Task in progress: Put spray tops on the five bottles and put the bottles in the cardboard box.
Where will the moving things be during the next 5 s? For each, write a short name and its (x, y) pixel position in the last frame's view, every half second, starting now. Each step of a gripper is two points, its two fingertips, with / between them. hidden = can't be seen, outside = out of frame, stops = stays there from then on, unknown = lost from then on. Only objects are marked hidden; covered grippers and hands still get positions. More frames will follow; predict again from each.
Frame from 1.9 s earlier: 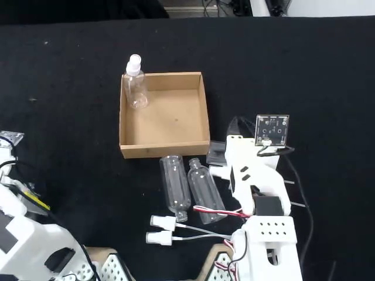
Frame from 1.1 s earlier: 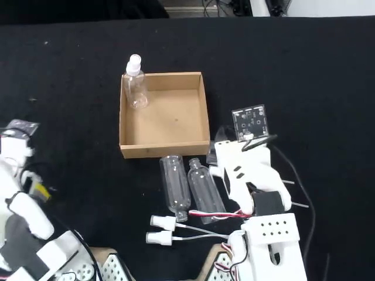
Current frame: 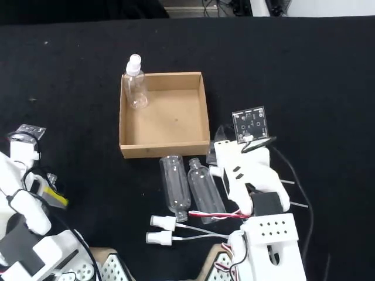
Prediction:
clear plastic bottle: (52, 198) (42, 197) (47, 187) (41, 177) (28, 176) (23, 179) (23, 179) (23, 179) (22, 180) (21, 181) (31, 168)
white spray top: (169, 223) (169, 223) (169, 223) hidden hidden hidden hidden hidden hidden (165, 234) hidden
white spray top: (165, 238) (165, 238) (165, 238) (165, 238) (165, 238) (165, 238) (165, 238) (165, 240) (165, 243) stops
left gripper: (42, 204)/(67, 203) (29, 197)/(51, 197) (30, 171)/(52, 171) (19, 157)/(39, 153) (5, 163)/(20, 155) (1, 169)/(13, 159) (1, 169)/(12, 159) (1, 170)/(11, 160) (0, 171)/(10, 162) (0, 172)/(9, 163) (10, 156)/(24, 147)
right gripper: (221, 125)/(227, 125) (220, 126)/(226, 125) (187, 177)/(193, 169) (167, 214)/(170, 200) (162, 227)/(164, 208) (161, 230)/(164, 210) (159, 232)/(163, 212) (159, 234)/(162, 217) (159, 236)/(161, 221) (158, 238)/(160, 226) (169, 156)/(180, 144)

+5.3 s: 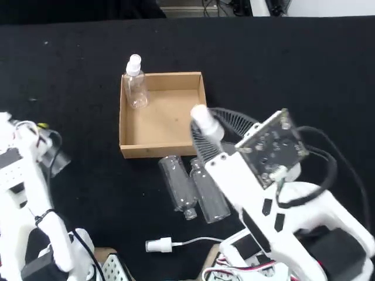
clear plastic bottle: (45, 148) (75, 127) (92, 126) (96, 121) (93, 116) (90, 111) (90, 111) (87, 111) (91, 110) (101, 109) (104, 109)
white spray top: (209, 125) (233, 84) (237, 68) (230, 60) (218, 63) (212, 57) (208, 54) (208, 54) (203, 54) (196, 53) (180, 52)
left gripper: (26, 132)/(46, 125) (60, 119)/(84, 107) (70, 115)/(103, 108) (74, 108)/(107, 102) (71, 104)/(105, 98) (66, 99)/(102, 93) (66, 99)/(102, 93) (67, 97)/(104, 94) (74, 95)/(111, 95) (84, 94)/(121, 95) (88, 93)/(125, 95)
right gripper: (192, 122)/(209, 108) (219, 72)/(244, 66) (222, 54)/(254, 53) (213, 47)/(248, 46) (202, 51)/(236, 47) (196, 45)/(229, 42) (193, 41)/(225, 38) (192, 41)/(225, 38) (188, 41)/(220, 38) (180, 42)/(212, 38) (164, 41)/(195, 36)

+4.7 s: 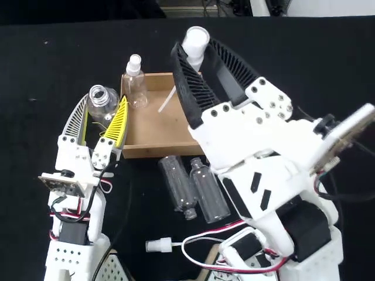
white spray top: (193, 53) (171, 51) (150, 49) (131, 48) (115, 46) (102, 38) (102, 36) (96, 57) (92, 84) (99, 92) (99, 92)
right gripper: (177, 42)/(209, 37) (155, 41)/(186, 34) (133, 39)/(162, 31) (114, 39)/(144, 30) (97, 38)/(127, 28) (83, 29)/(108, 18) (84, 27)/(110, 15) (79, 51)/(101, 39) (74, 84)/(91, 66) (75, 85)/(95, 63) (112, 92)/(127, 75)

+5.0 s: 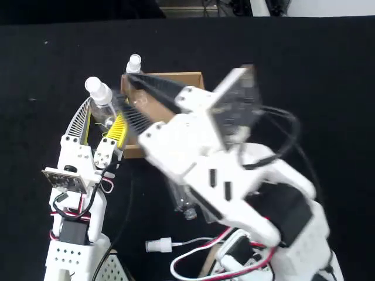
clear plastic bottle: (106, 111) (107, 112) (113, 124) (110, 122) (99, 108) (96, 98) (117, 105) (124, 111) (101, 113) (39, 117) hidden
white spray top: (99, 92) (100, 92) (109, 97) (104, 97) (82, 80) (70, 68) (100, 74) (114, 81) (86, 86) (16, 89) hidden
left gripper: (91, 97)/(127, 99) (92, 97)/(128, 99) (99, 108)/(132, 111) (93, 109)/(127, 111) (78, 96)/(111, 91) (72, 86)/(104, 77) (98, 90)/(130, 85) (107, 92)/(139, 92) (82, 97)/(114, 93) (14, 106)/(46, 91) outside
right gripper: (112, 92)/(127, 75) (171, 100)/(181, 92) (204, 116)/(210, 114) (203, 125)/(209, 123) stops

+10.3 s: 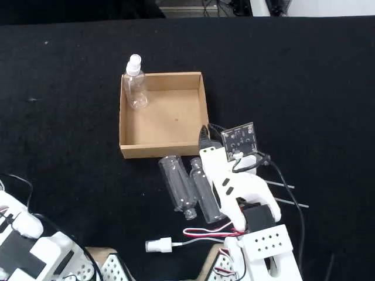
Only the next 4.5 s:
clear plastic bottle: hidden hidden hidden hidden (25, 126) (97, 109) (123, 107) (130, 102) (134, 105) (136, 109)
white spray top: hidden hidden hidden hidden hidden (76, 92) (108, 86) (118, 81) (124, 84) (127, 89)
left gripper: outside outside outside outside (13, 115)/(28, 101) (70, 92)/(105, 87) (102, 87)/(136, 85) (111, 80)/(143, 81) (116, 83)/(147, 85) (120, 90)/(149, 93)

